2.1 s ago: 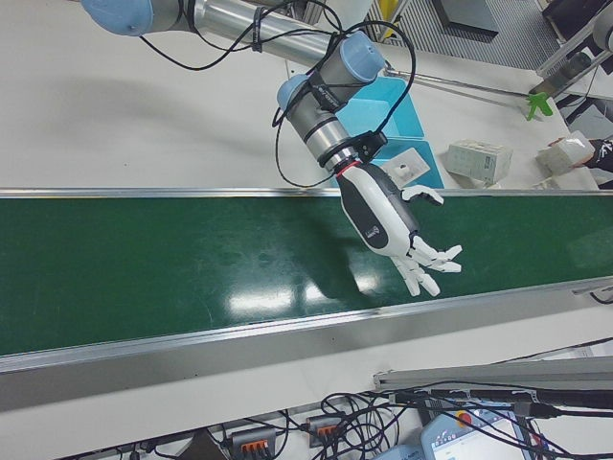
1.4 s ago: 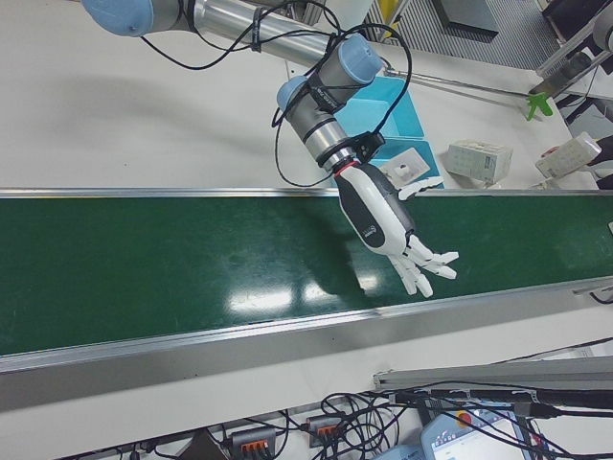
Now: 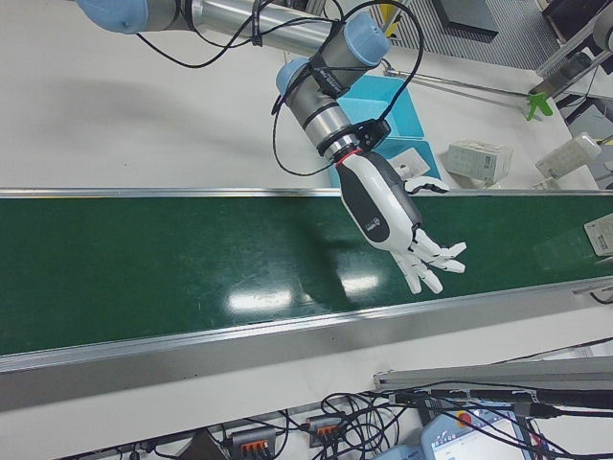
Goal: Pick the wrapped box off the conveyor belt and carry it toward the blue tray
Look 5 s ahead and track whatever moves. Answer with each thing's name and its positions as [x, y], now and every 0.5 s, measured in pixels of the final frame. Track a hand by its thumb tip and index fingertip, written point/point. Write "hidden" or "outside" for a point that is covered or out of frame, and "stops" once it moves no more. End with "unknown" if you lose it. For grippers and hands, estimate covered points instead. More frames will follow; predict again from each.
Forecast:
large white wrapped box: [611, 230] [611, 230] [609, 230] [601, 230] [593, 230] [584, 230] [575, 231] [565, 231] [555, 231] [545, 232] [534, 233]
white five-fingered robot hand: [447, 189]/[466, 245] [446, 173]/[468, 252] [444, 170]/[467, 255] [443, 177]/[465, 254] [441, 180]/[462, 255] [440, 181]/[458, 256] [439, 181]/[456, 257] [436, 182]/[453, 258] [433, 184]/[448, 262] [430, 186]/[443, 266] [428, 188]/[441, 266]

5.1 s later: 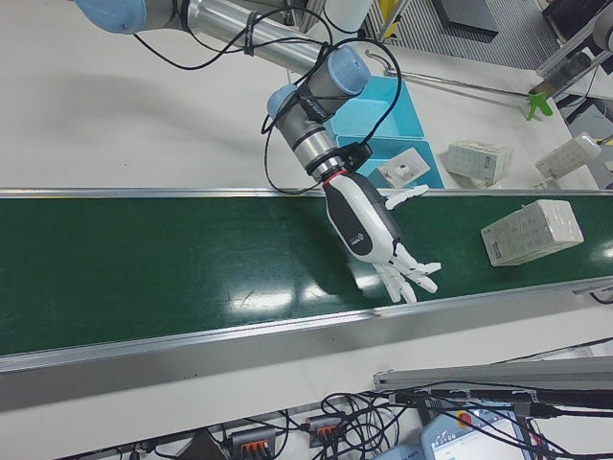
large white wrapped box: [532, 233] [519, 234] [507, 234] [494, 235] [481, 236] [467, 236] [453, 236] [439, 237] [431, 231] [428, 222] [428, 205]
white five-fingered robot hand: [427, 188]/[441, 265] [425, 191]/[438, 268] [423, 193]/[434, 270] [421, 195]/[432, 271] [421, 195]/[432, 271] [420, 196]/[431, 272] [419, 198]/[429, 273] [417, 200]/[427, 275] [413, 198]/[426, 267] [408, 194]/[426, 253] [406, 182]/[430, 232]

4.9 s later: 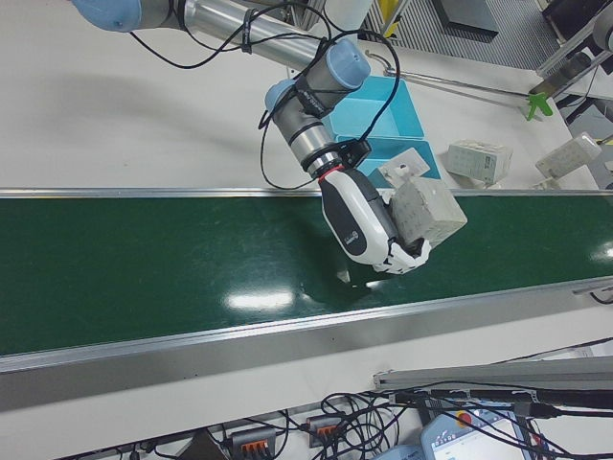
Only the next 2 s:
large white wrapped box: [425, 215] [441, 167] [456, 119] [450, 121] [429, 158]
white five-fingered robot hand: [403, 191]/[426, 241] [419, 147]/[443, 193] [434, 104]/[460, 144] [445, 88]/[470, 128] [453, 91]/[477, 134]

